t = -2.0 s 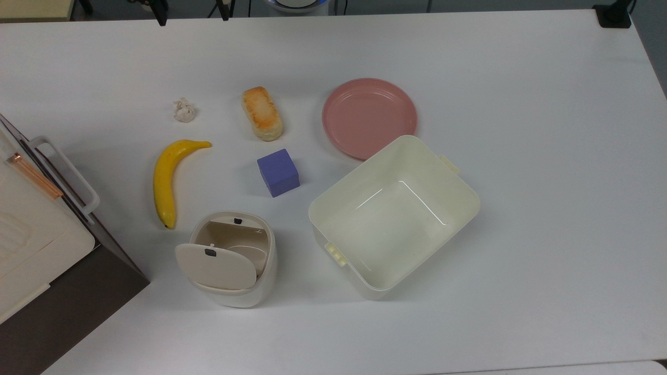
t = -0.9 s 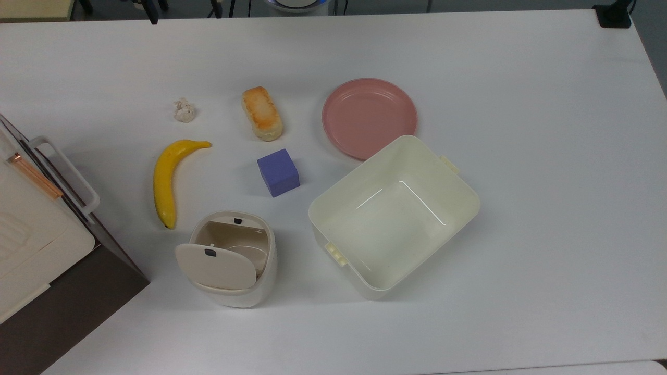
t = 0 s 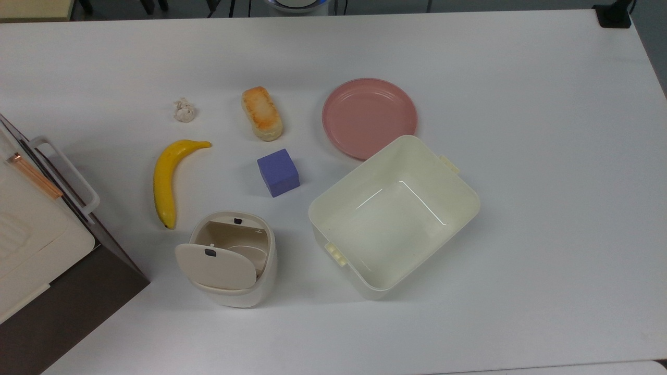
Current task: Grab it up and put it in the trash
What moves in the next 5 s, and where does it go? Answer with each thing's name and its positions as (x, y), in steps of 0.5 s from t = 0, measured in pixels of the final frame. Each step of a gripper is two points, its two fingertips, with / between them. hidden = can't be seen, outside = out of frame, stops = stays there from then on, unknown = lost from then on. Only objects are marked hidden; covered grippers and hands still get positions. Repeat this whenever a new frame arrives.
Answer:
gripper: (155, 12)/(212, 10) (156, 13)/(213, 12) (158, 17)/(215, 10) (160, 18)/(218, 6) (159, 15)/(216, 3) (177, 62)/(230, 57) (165, 82)/(215, 81) (154, 82)/(201, 81) (174, 112)/(217, 110) (177, 119)/(219, 117) (163, 114)/(206, 113)

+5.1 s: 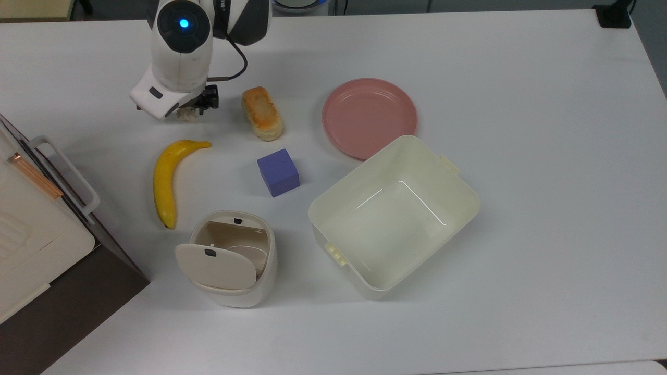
crumpled white paper ball: (184, 110) (176, 113) (176, 117) (187, 137) (207, 174) (217, 222) (218, 237) hidden hidden hidden hidden
gripper: (159, 113)/(201, 112) (171, 113)/(186, 113) (173, 115)/(180, 115) (191, 135)/(197, 135) (219, 169)/(226, 170) (219, 219)/(225, 220) (220, 235)/(228, 236) (201, 229)/(242, 236) (185, 211)/(242, 222) (148, 75)/(209, 91) (167, 42)/(224, 52)

